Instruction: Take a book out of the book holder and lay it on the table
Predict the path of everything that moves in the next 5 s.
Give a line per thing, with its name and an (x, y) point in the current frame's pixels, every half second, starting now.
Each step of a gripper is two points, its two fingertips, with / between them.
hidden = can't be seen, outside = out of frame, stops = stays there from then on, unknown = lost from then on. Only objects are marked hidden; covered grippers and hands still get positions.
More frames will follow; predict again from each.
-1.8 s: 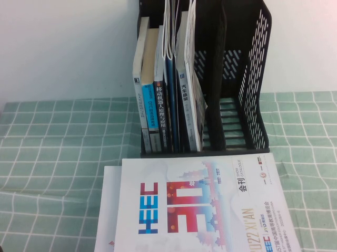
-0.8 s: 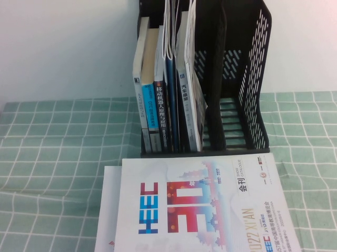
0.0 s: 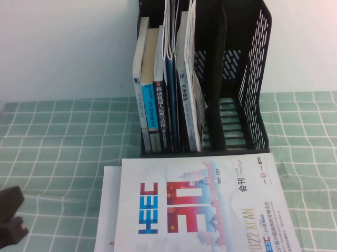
white HEEC catalogue: (203, 208) (203, 208) (187, 209) (183, 209) (183, 209) (163, 210) (147, 211) (141, 211) (150, 210) (175, 210) (193, 211)
white brochure with vehicle picture: (186, 212) (186, 212) (186, 212) (186, 212) (186, 212) (181, 211) (178, 211) (178, 211) (179, 211) (184, 211) (192, 212)
robot's left gripper: (19, 191)/(19, 191) (98, 190)/(98, 190) (106, 197)/(106, 197) (107, 214)/(107, 214) (110, 200)/(110, 200) (112, 189)/(112, 189) (114, 188)/(128, 183) (73, 196)/(81, 194) (37, 215)/(38, 215) (105, 229)/(105, 229) (117, 183)/(118, 183)
robot's right gripper: outside (324, 196)/(324, 196) (272, 214)/(272, 214) (242, 214)/(242, 214) (272, 193)/(272, 193) (252, 217)/(252, 217) (226, 215)/(226, 215) (239, 175)/(239, 175) (267, 175)/(267, 175) (268, 176)/(268, 176) (242, 124)/(252, 113)

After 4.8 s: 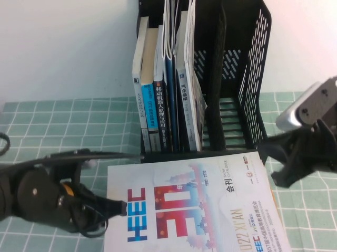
magazine with portrait cover: (194, 76) (194, 76) (194, 76) (201, 77) (210, 79) (208, 80) (209, 80) (218, 99) (227, 117) (232, 128) (219, 117)
robot's left gripper: (110, 220)/(110, 220) (150, 100)/(150, 100) (160, 102)/(161, 102) (208, 98)/(208, 98) (221, 89)/(221, 89) (221, 85)/(221, 85) (217, 79)/(217, 79) (211, 61)/(211, 61) (167, 52)/(167, 52) (48, 77)/(48, 77) (93, 134)/(93, 134)
robot's right gripper: (259, 146)/(260, 145) (206, 105)/(217, 88) (177, 95)/(190, 81) (193, 80)/(203, 72) (203, 81)/(218, 70) (210, 74)/(226, 62) (209, 104)/(212, 101) (223, 76)/(224, 75) outside (243, 98)/(244, 95) (195, 101)/(195, 99)

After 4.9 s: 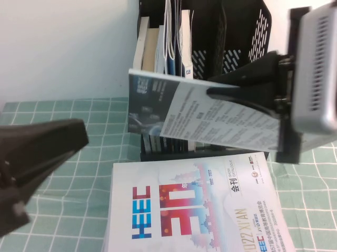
magazine with portrait cover: (221, 113) (209, 136) (197, 159) (196, 177) (201, 192) (207, 205) (210, 210) stops
robot's left gripper: (88, 130)/(88, 130) (94, 127)/(94, 127) (101, 143)/(101, 143) (106, 158)/(106, 158) (106, 161)/(106, 161) (111, 184)/(111, 184) (46, 189)/(46, 189) outside (10, 204)/(10, 204) outside outside
robot's right gripper: (206, 89)/(207, 87) (185, 128)/(184, 126) (166, 132)/(166, 130) (181, 209)/(181, 207) (173, 218)/(171, 206) (168, 247)/(162, 225) (270, 87)/(270, 87) outside outside outside outside

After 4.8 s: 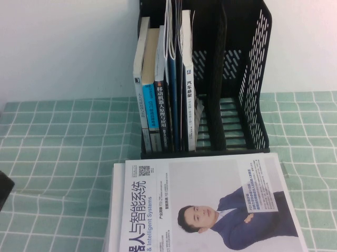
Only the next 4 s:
robot's left gripper: (6, 176)/(6, 176) outside outside (68, 249)/(68, 249) (10, 215)/(10, 215) outside outside outside outside

